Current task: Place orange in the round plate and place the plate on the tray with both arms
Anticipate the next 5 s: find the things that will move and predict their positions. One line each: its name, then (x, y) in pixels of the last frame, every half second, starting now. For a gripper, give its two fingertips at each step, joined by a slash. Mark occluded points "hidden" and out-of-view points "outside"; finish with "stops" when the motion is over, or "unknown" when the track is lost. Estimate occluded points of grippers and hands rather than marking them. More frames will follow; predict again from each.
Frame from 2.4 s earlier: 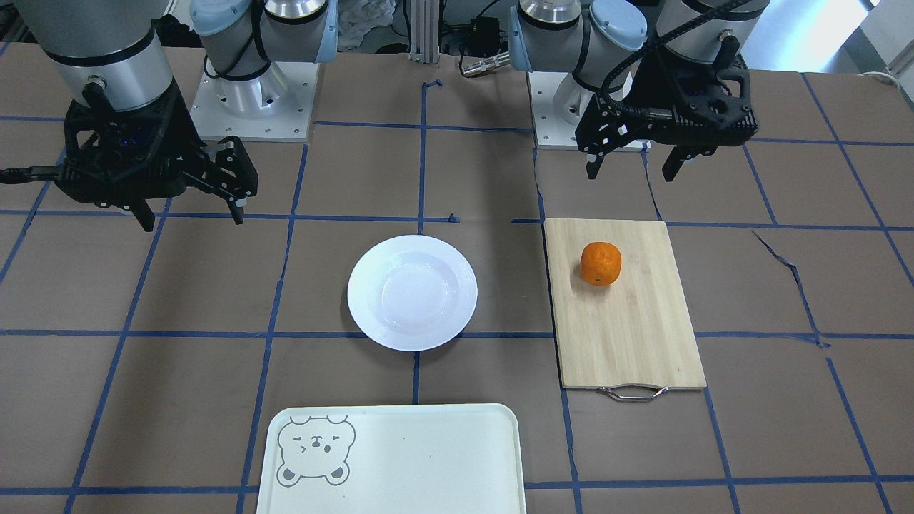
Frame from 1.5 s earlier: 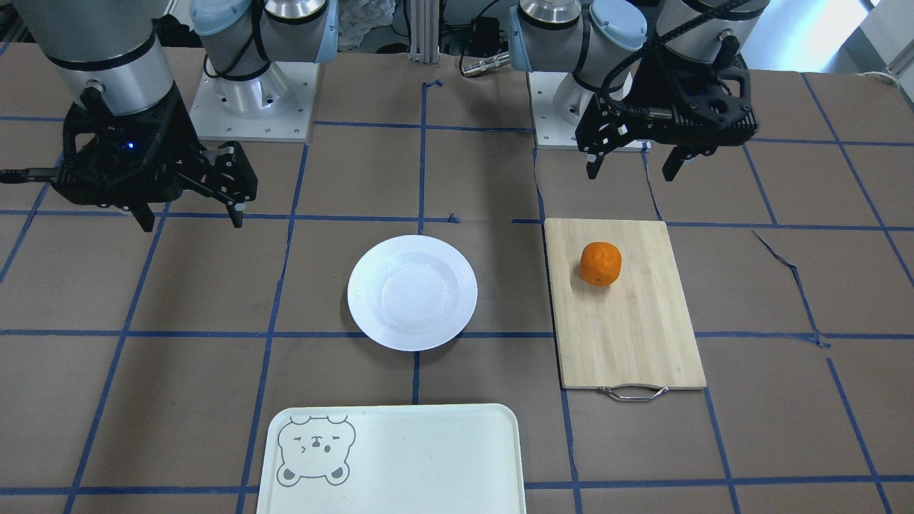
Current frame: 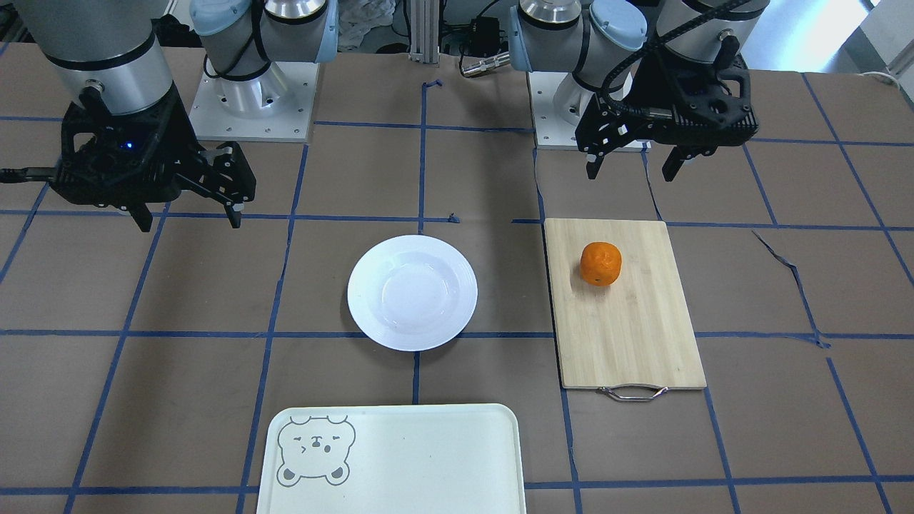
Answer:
orange: (601, 263) (601, 263) (601, 263) (601, 263) (601, 263) (576, 263) (528, 265) (479, 267) (452, 270) (433, 274) (414, 278)
robot's left gripper: (665, 172)/(595, 172) (658, 184)/(590, 183) (643, 210)/(586, 212) (640, 247)/(589, 234) (631, 267)/(586, 247) (623, 273)/(588, 259) (609, 269)/(571, 260) (516, 261)/(476, 261) (445, 270)/(407, 274) (452, 278)/(403, 284) (507, 275)/(453, 284)
robot's right gripper: (234, 224)/(153, 227) (235, 223)/(153, 226) (235, 223)/(154, 226) (237, 223)/(157, 226) (238, 223)/(157, 226) (237, 223)/(156, 226) (237, 223)/(156, 226) (237, 223)/(156, 226) (237, 223)/(156, 226) (236, 223)/(156, 226) (228, 242)/(153, 247)

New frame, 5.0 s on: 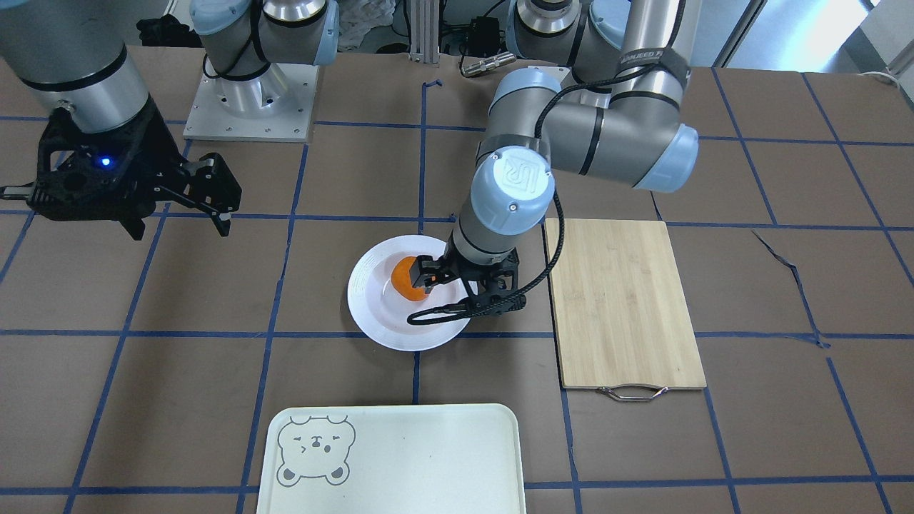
orange: (413, 278) (413, 278) (413, 278) (413, 278) (413, 278) (415, 278) (422, 281) (424, 314) (418, 398) (409, 452) (401, 491)
white round plate: (413, 293) (413, 293) (413, 293) (413, 293) (413, 293) (414, 292) (418, 296) (414, 334) (406, 421) (396, 466) (387, 498)
robot's left gripper: (517, 274)/(462, 283) (612, 235)/(548, 242) (639, 193)/(568, 196) (642, 194)/(572, 195) (652, 191)/(581, 193) stops
robot's right gripper: (233, 247)/(160, 252) (314, 300)/(261, 309) (363, 306)/(321, 316) (374, 299)/(335, 307) (383, 290)/(347, 297) (387, 287)/(362, 293) (382, 289)/(379, 290) (374, 328)/(371, 328) (358, 440)/(354, 439) (346, 491)/(342, 490) (326, 501)/(295, 490)

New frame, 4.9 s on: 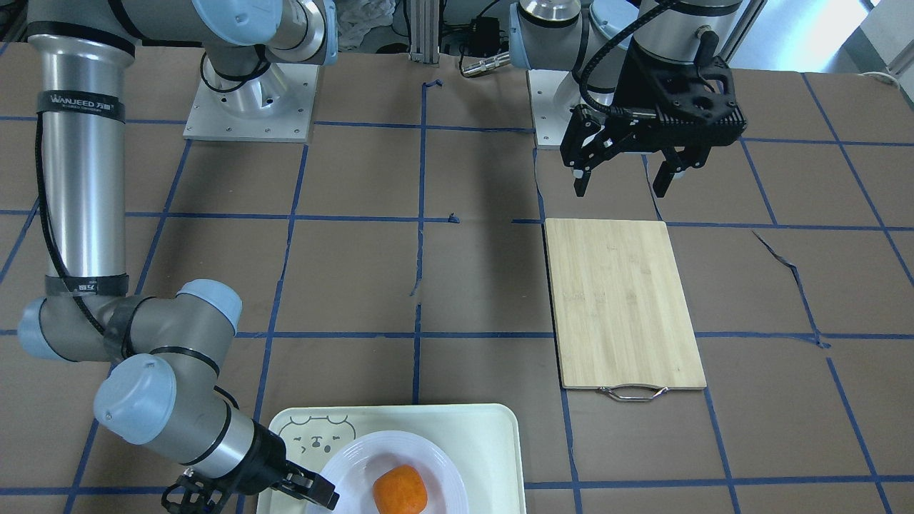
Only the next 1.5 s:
robot's right gripper: (332, 501)/(310, 492) (265, 459)/(206, 448) (230, 289)/(153, 287) (240, 209)/(165, 209)

